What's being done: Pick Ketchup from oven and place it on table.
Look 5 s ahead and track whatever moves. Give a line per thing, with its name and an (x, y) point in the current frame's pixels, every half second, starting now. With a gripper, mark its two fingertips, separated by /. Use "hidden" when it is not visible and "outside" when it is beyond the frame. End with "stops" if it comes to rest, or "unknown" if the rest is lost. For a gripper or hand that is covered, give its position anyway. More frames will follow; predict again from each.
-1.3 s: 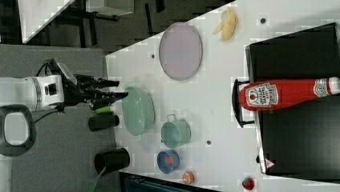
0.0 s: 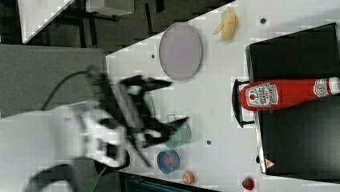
red plush ketchup bottle: (286, 93) (286, 93) (286, 93) (288, 93) (293, 92) (247, 87) (191, 82) (153, 85) (155, 92) (199, 104) (210, 104)
black two-finger gripper: (172, 83)/(189, 118) (207, 82)/(221, 115) (241, 81)/(252, 112) (262, 81)/(271, 110) (266, 82)/(273, 110) (224, 81)/(234, 107) (174, 79)/(186, 105) (141, 86)/(154, 105) (145, 96)/(158, 110) (188, 106)/(199, 120) (186, 100)/(197, 115)

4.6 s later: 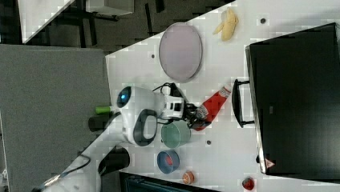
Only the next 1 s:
red plush ketchup bottle: (211, 108) (210, 103) (208, 98)
black two-finger gripper: (200, 109)/(211, 123) (180, 96)/(192, 111) (160, 83)/(173, 100)

